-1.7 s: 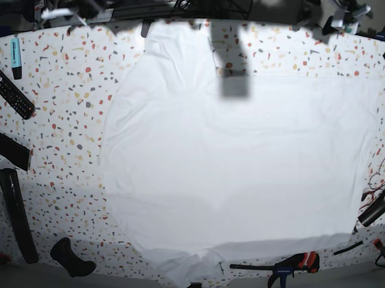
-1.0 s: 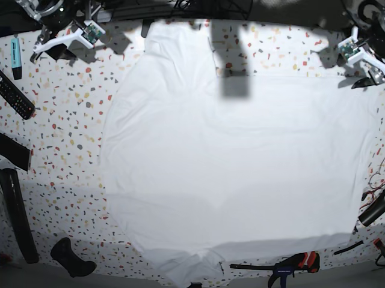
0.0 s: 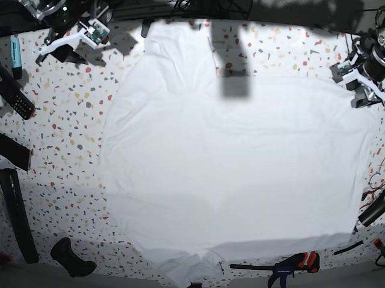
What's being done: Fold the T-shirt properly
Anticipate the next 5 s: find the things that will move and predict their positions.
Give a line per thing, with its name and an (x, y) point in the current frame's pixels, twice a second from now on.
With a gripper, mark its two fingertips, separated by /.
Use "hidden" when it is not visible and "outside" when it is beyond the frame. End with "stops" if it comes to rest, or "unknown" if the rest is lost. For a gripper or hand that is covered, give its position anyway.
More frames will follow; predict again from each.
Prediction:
white T-shirt: (230, 157) (230, 157) (230, 157) (230, 157) (230, 161) (232, 172) (232, 181) (232, 178) (232, 179) (232, 183) (231, 187)
robot's left gripper: (353, 91)/(349, 75) (356, 78)/(356, 77) (356, 78)/(356, 77) (356, 78)/(356, 77) (356, 79)/(356, 78) (342, 112)/(342, 111) (338, 132)/(337, 131) (335, 135)/(334, 134) (347, 135)/(346, 135) (366, 141)/(365, 140) (361, 148)/(360, 147)
robot's right gripper: (113, 38)/(98, 60) (157, 27)/(146, 52) (164, 13)/(164, 34) (166, 21)/(166, 28) (169, 54)/(169, 55) (167, 151)/(166, 153) (158, 176)/(157, 177) (147, 160)/(146, 161) (154, 168)/(153, 169) (155, 181)/(154, 182) (165, 200)/(164, 201)

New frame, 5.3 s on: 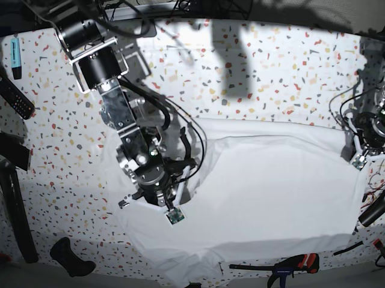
white T-shirt: (230, 188) (231, 192) (232, 194) (232, 195) (234, 195) (235, 196) (236, 196) (235, 194) (229, 185) (217, 170) (203, 160)
robot's left gripper: (353, 159)/(352, 158) (345, 174)/(344, 173) (347, 180)/(346, 179) (347, 179)/(346, 179) (357, 185)/(356, 185) (365, 190)/(357, 187) (347, 181)/(340, 179) (337, 153)/(329, 150) (326, 139)/(319, 136) (312, 107)/(304, 102) (315, 129)/(307, 124)
robot's right gripper: (174, 210)/(173, 211) (167, 231)/(166, 232) (160, 229)/(159, 230) (169, 234)/(153, 244) (169, 233)/(153, 243) (191, 231)/(172, 242) (179, 190)/(162, 197) (177, 154)/(161, 163) (155, 129)/(140, 138) (140, 95)/(125, 105) (121, 93)/(104, 102)

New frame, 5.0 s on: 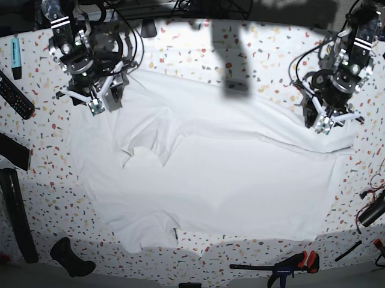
white T-shirt: (203, 160) (203, 160) (203, 157) (203, 156) (203, 156) (203, 155) (203, 152) (204, 145) (205, 132) (201, 125) (198, 117)
robot's left gripper: (315, 129)/(307, 124) (315, 147)/(306, 142) (319, 126)/(312, 122) (317, 127)/(310, 123) (314, 133)/(308, 130) (311, 127)/(305, 124) (306, 116)/(301, 113) (305, 95)/(299, 92) (295, 57)/(289, 53) (299, 53)/(293, 48) (302, 51)/(296, 46)
robot's right gripper: (121, 93)/(104, 102) (120, 93)/(104, 102) (126, 90)/(110, 100) (122, 93)/(106, 104) (121, 96)/(105, 107) (121, 100)/(105, 111) (119, 99)/(104, 110) (119, 92)/(104, 103) (119, 82)/(104, 93) (112, 63)/(97, 76) (93, 56)/(78, 67)

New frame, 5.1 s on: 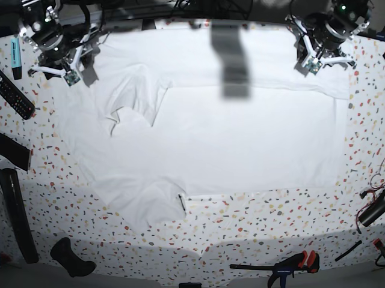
robot's left gripper: (303, 51)/(297, 46) (303, 50)/(298, 45) (314, 58)/(309, 53) (328, 116)/(315, 107) (335, 196)/(320, 189) (347, 172)/(334, 172) (339, 168)/(327, 169) (334, 169)/(322, 170) (327, 170)/(326, 170) stops
robot's right gripper: (85, 60)/(70, 71) (80, 69)/(64, 80) (86, 88)/(68, 102) (89, 92)/(71, 106) (93, 82)/(75, 95) (96, 79)/(77, 91) (97, 80)/(78, 93) (97, 80)/(78, 93) (97, 85)/(79, 97) (98, 172)/(80, 176) (101, 212)/(85, 214)

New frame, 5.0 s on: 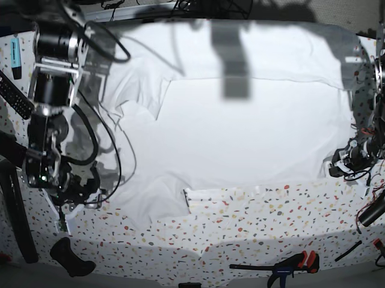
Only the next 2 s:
robot's left gripper: (329, 170)/(328, 170) (329, 170)/(329, 170) (328, 172)/(328, 172) (327, 174)/(327, 174) (326, 181)/(326, 181)
robot's right gripper: (101, 212)/(85, 214) (135, 187)/(121, 192) (131, 192)/(116, 197) (142, 183)/(127, 189) (132, 195)/(131, 196)

